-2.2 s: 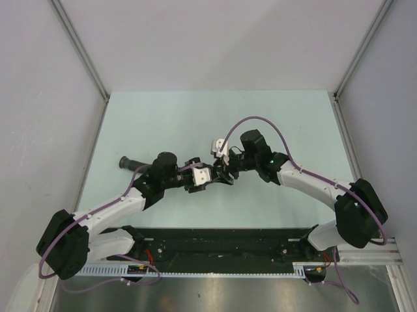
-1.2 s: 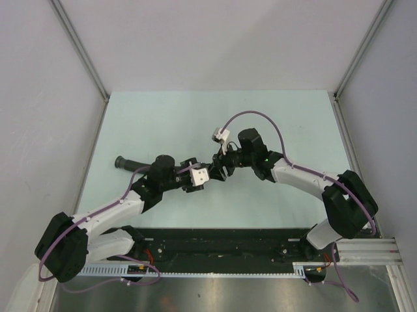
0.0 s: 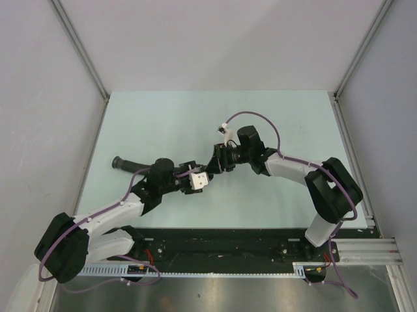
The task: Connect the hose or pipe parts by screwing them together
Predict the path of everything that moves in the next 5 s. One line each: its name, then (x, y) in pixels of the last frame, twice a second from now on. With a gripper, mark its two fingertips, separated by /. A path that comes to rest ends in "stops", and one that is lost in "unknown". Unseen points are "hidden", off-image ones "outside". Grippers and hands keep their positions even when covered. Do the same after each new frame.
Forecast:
dark grey hose with threaded fitting: (171, 172) (171, 172) (171, 172) (173, 172) (176, 172) (178, 171) stops
robot's left gripper: (202, 167)/(206, 182) (203, 167)/(206, 182) (202, 168)/(205, 182) (205, 166)/(208, 180) (209, 165)/(212, 180) (212, 163)/(215, 178) (211, 161)/(215, 177) (211, 161)/(214, 176) (211, 161)/(215, 177) (211, 162)/(214, 178) (212, 165)/(214, 181)
robot's right gripper: (203, 173)/(209, 171) (203, 172)/(209, 173) (202, 172)/(209, 175) (206, 170)/(213, 172) (205, 167)/(215, 170) (212, 160)/(222, 162) (223, 152)/(233, 146) (227, 179)/(229, 155) (219, 178)/(221, 155) (218, 174)/(219, 161) (218, 177)/(218, 163)

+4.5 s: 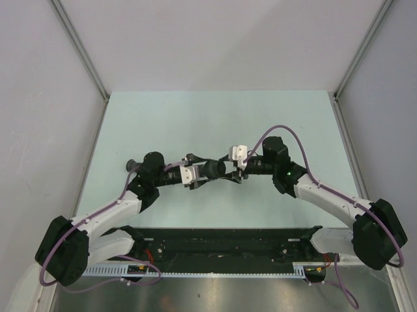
dark grey hose with threaded fitting: (180, 172) (180, 172) (179, 173) (180, 172) (181, 171) (181, 170) (179, 170) (176, 170) stops
robot's right gripper: (218, 174)/(219, 160) (217, 177)/(217, 164) (217, 180)/(218, 166) (218, 177)/(219, 164) (219, 172)/(221, 160) (218, 172)/(220, 160) (216, 171)/(219, 161) (211, 169)/(218, 162) (208, 167)/(216, 166) stops

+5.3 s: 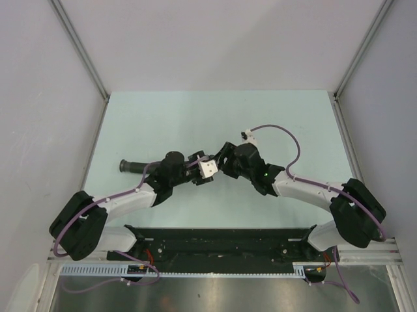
dark grey hose with threaded fitting: (175, 169) (179, 168) (181, 167) (182, 167) (184, 169) (184, 170) (183, 170) (179, 166) (179, 166) (180, 166) (183, 168)
robot's left gripper: (210, 158)/(215, 171) (214, 153)/(220, 168) (213, 149)/(219, 164) (212, 149)/(217, 164) (214, 155)/(217, 171) (215, 158)/(217, 174) (215, 158)/(217, 174) (209, 152)/(213, 167) (210, 151)/(215, 165) (212, 150)/(217, 165) (216, 156)/(218, 172)
robot's right gripper: (208, 162)/(220, 167) (212, 158)/(225, 163) (219, 156)/(232, 160) (230, 156)/(241, 142) (231, 175)/(231, 150) (221, 174)/(219, 152) (217, 171)/(217, 157) (208, 160)/(217, 152) (208, 155)/(223, 156) (224, 147)/(239, 142) (226, 160)/(231, 144)

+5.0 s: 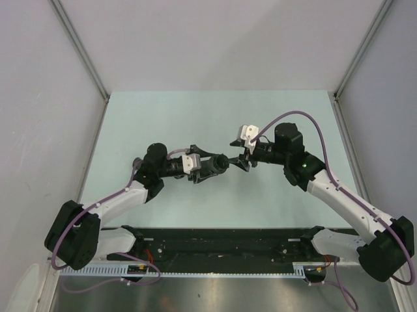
robot's left gripper: (216, 157)/(218, 173) (217, 158)/(219, 174) (215, 157)/(218, 173) (213, 155)/(216, 170) (214, 156)/(217, 171) (211, 149)/(216, 164) (215, 157)/(218, 172) (217, 163)/(218, 178) (216, 164)/(217, 179) (216, 161)/(218, 176) (216, 160)/(218, 176)
robot's right gripper: (226, 159)/(230, 144) (220, 163)/(222, 150) (221, 156)/(221, 155) (219, 162)/(223, 157) (222, 162)/(225, 160) (223, 163)/(228, 161) (227, 175)/(229, 151) (227, 178)/(223, 156) (223, 176)/(220, 162) (216, 183)/(215, 169) (223, 181)/(223, 159)

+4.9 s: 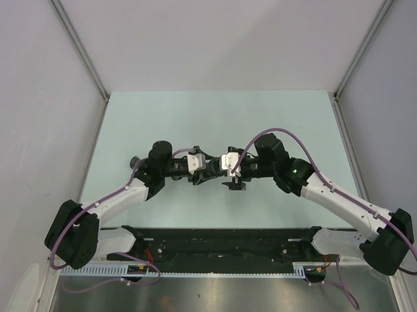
robot's left gripper: (216, 160)/(218, 176) (216, 161)/(218, 177) (217, 162)/(218, 178) (214, 158)/(217, 172) (213, 151)/(217, 165) (215, 150)/(219, 164) (216, 153)/(219, 169) (217, 156)/(219, 172) (216, 158)/(219, 173) (211, 152)/(215, 166) (212, 145)/(217, 159)
robot's right gripper: (223, 182)/(222, 160) (225, 178)/(223, 155) (222, 178)/(220, 157) (217, 169)/(221, 155) (213, 154)/(224, 156) (226, 140)/(243, 140) (228, 168)/(232, 143) (225, 173)/(224, 149) (219, 166)/(218, 158) (211, 154)/(220, 153) (215, 141)/(231, 141)

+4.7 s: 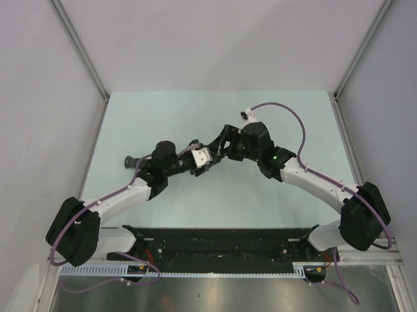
robot's right gripper: (207, 148)/(222, 151) (226, 143)/(240, 132) (225, 168)/(225, 143) (220, 168)/(219, 152) (210, 155)/(217, 147) (200, 144)/(216, 150) (228, 126)/(241, 126) (220, 166)/(225, 141) (224, 171)/(223, 147) (219, 166)/(220, 153) (211, 155)/(220, 153)

